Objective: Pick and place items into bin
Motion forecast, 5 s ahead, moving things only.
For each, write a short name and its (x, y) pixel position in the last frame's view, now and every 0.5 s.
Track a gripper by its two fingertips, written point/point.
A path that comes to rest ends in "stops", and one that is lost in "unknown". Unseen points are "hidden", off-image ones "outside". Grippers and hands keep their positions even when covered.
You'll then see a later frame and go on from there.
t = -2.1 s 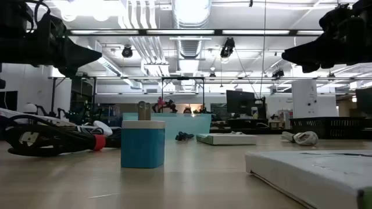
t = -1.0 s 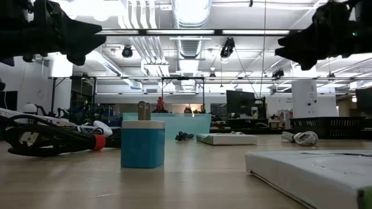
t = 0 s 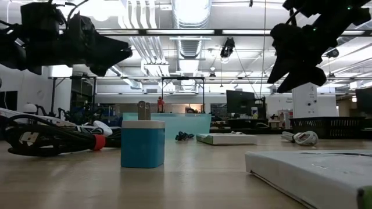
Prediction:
coiled white cable: (301, 138) (301, 138) (301, 138) (301, 138) (274, 123) (241, 103) (213, 56) (208, 43) (209, 41) (209, 39) (209, 37)
robot's left gripper: (131, 53)/(128, 46) (134, 52)/(131, 46) (134, 51)/(132, 45) (134, 52)/(132, 47) (134, 53)/(132, 47) (134, 53)/(132, 47) (137, 45)/(130, 37) (178, 51)/(173, 43) (206, 47)/(201, 40) (215, 47)/(212, 40) (215, 44)/(213, 41)
robot's right gripper: (269, 86)/(277, 94) (277, 110)/(289, 118) (282, 132)/(295, 136) (284, 140)/(297, 143) (291, 142)/(292, 142) (235, 108)/(236, 108) (203, 42)/(203, 42) (202, 37)/(202, 38) (203, 35)/(203, 36) (203, 34)/(203, 34) (201, 31)/(202, 31)

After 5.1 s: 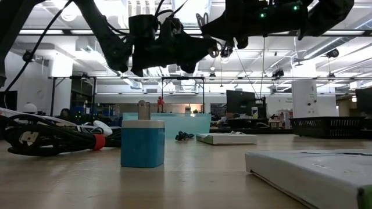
coiled white cable: (209, 37) (206, 43) (189, 53) (174, 75) (167, 90) hidden hidden hidden hidden hidden hidden
robot's left gripper: (215, 43)/(214, 41) (212, 52)/(212, 51) (190, 61)/(190, 61) (171, 84)/(171, 84) (163, 104)/(163, 104) (148, 109)/(148, 109) (146, 109)/(147, 110) (149, 98)/(150, 97) (123, 98)/(124, 96) (94, 113)/(95, 112) (92, 126)/(95, 126)
robot's right gripper: (201, 30)/(202, 31) (201, 24)/(204, 28) (209, 38)/(214, 41) (212, 70)/(215, 70) (211, 96)/(215, 94) (207, 95)/(210, 94) (208, 98)/(212, 96) stops

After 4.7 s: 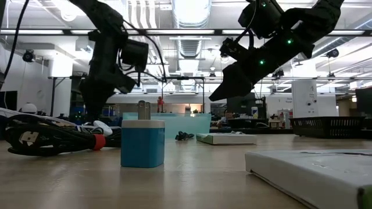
medium black cable coil: (91, 126) (91, 126) (91, 126) (92, 127) (103, 122) (138, 107) (158, 98) (157, 101) (161, 111) hidden hidden
robot's left gripper: (91, 121)/(94, 120) (92, 130)/(94, 130) (91, 137)/(93, 138) (92, 140)/(93, 140) (110, 125)/(109, 125) (165, 96)/(165, 96) (168, 97)/(167, 97) (161, 99)/(161, 99) (164, 94)/(164, 97) (162, 56)/(161, 55) (136, 41)/(135, 37)

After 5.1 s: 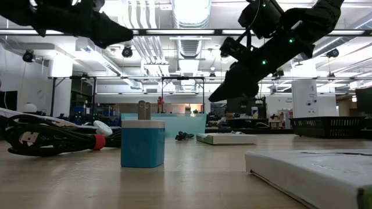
small black cable bundle: (184, 136) (184, 136) (185, 136) (186, 135) (187, 136) (187, 136) (187, 136) (188, 136) (183, 114) (173, 83) (173, 87)
robot's left gripper: (133, 37)/(132, 33) (134, 40)/(132, 38) (135, 41)/(134, 39) (136, 43)/(134, 41) (137, 47)/(136, 45) (137, 46)/(136, 43) stops
robot's right gripper: (209, 100)/(210, 99) (194, 104)/(191, 96) (189, 128)/(182, 118) (191, 136)/(181, 127) (188, 136)/(178, 129) (181, 132)/(175, 128) (183, 135)/(178, 132) (184, 140)/(182, 138) (182, 118)/(182, 117) (156, 61)/(156, 61) (166, 84)/(167, 85)

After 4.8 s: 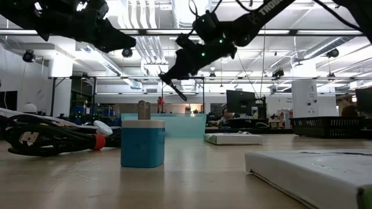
large black cable with red strap: (73, 138) (73, 138) (73, 138) (73, 138) (73, 138) (73, 138) (73, 138) (72, 138) (73, 139) (93, 127) (139, 78)
robot's left gripper: (136, 44)/(135, 42) (136, 44)/(135, 42) (136, 44)/(135, 42) (142, 49)/(141, 46) (162, 55)/(158, 50) (148, 80)/(149, 66) (131, 112)/(140, 99) (119, 133)/(132, 122) (113, 153)/(124, 146) (126, 137)/(126, 137) (174, 56)/(174, 55)
robot's right gripper: (163, 77)/(164, 77) (166, 85)/(168, 86) (186, 83)/(187, 85) (217, 56)/(217, 58) (219, 61)/(220, 62) (219, 61)/(220, 62) (220, 62)/(220, 62) (221, 68)/(222, 68) (222, 71)/(222, 71) stops

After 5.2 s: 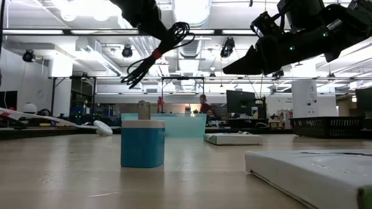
large black cable with red strap: (157, 55) (158, 75) (164, 85) (169, 95) (189, 118) (189, 118) (189, 118) (188, 118) (184, 122) (183, 128) (183, 128)
robot's left gripper: (173, 42)/(173, 42) (172, 67)/(172, 67) (177, 83)/(177, 83) (177, 85)/(177, 87) (173, 79)/(175, 84) (175, 47)/(173, 44) (165, 38)/(163, 35) (159, 34)/(157, 30) (159, 35)/(157, 30) (157, 37)/(155, 32) (133, 36)/(129, 30)
robot's right gripper: (222, 72)/(222, 72) (222, 72)/(223, 72) (222, 72)/(223, 72) (222, 72)/(223, 72) (222, 73)/(223, 72) (223, 75)/(223, 75) (215, 105)/(215, 104) (210, 111)/(210, 111) (192, 89)/(192, 89) (200, 95)/(200, 95) (209, 96)/(209, 96)

